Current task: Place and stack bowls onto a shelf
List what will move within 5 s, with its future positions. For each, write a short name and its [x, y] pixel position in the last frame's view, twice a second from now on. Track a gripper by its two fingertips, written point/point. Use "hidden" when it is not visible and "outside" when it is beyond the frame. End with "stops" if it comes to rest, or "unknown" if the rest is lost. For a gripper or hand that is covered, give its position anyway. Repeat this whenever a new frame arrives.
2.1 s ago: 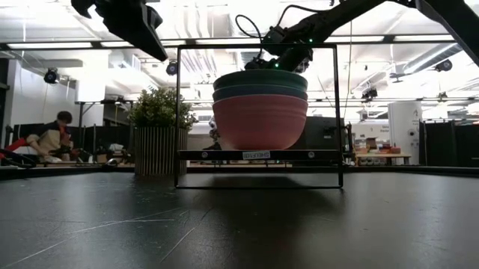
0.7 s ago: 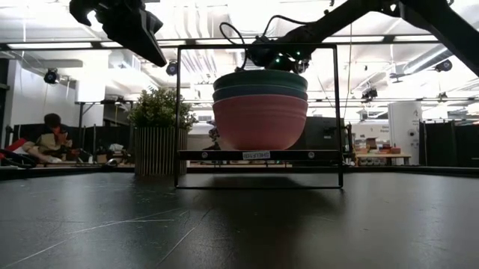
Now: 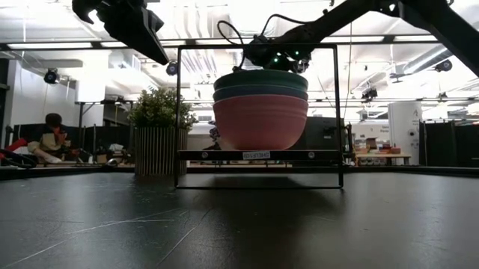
right gripper: [252, 101]/[260, 102] [251, 101]/[260, 102] [253, 98]/[261, 100] [255, 95]/[263, 97] [260, 95]/[267, 97] [264, 99]/[271, 100] [269, 78]/[275, 79] [283, 59]/[287, 62] [296, 34]/[299, 38] [297, 29]/[300, 34] [298, 25]/[301, 31]

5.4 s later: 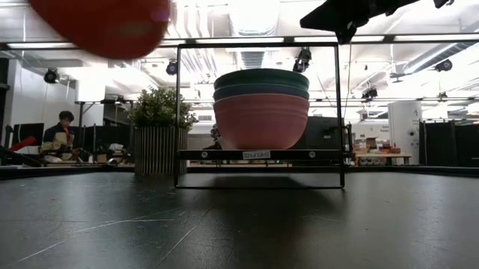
orange bowl: [103, 13] [222, 6] [237, 41] [247, 59] [256, 77] [262, 86] stops
left gripper: outside outside [223, 30]/[216, 26] [217, 42]/[216, 39] [211, 53]/[216, 53] [208, 68]/[214, 66] [196, 58]/[201, 54] [163, 28]/[167, 24] [133, 27]/[135, 23] [121, 43]/[122, 38] [118, 61]/[118, 56]
right gripper: [299, 22]/[302, 28] [305, 37]/[308, 43] [309, 44]/[312, 49] [303, 49]/[308, 54] [297, 53]/[303, 58] [295, 55]/[301, 61] [301, 57]/[306, 63] [322, 50]/[325, 56] [353, 36]/[355, 42] [377, 40]/[379, 46] [390, 46]/[392, 51]

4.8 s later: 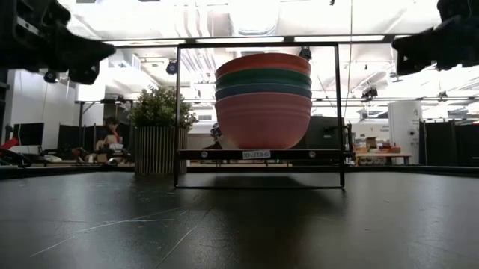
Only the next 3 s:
left gripper: [114, 52]/[115, 47] [124, 73]/[124, 68] [128, 83]/[128, 78] stops
right gripper: [391, 43]/[394, 48] [388, 52]/[389, 57] [387, 55]/[388, 61] stops

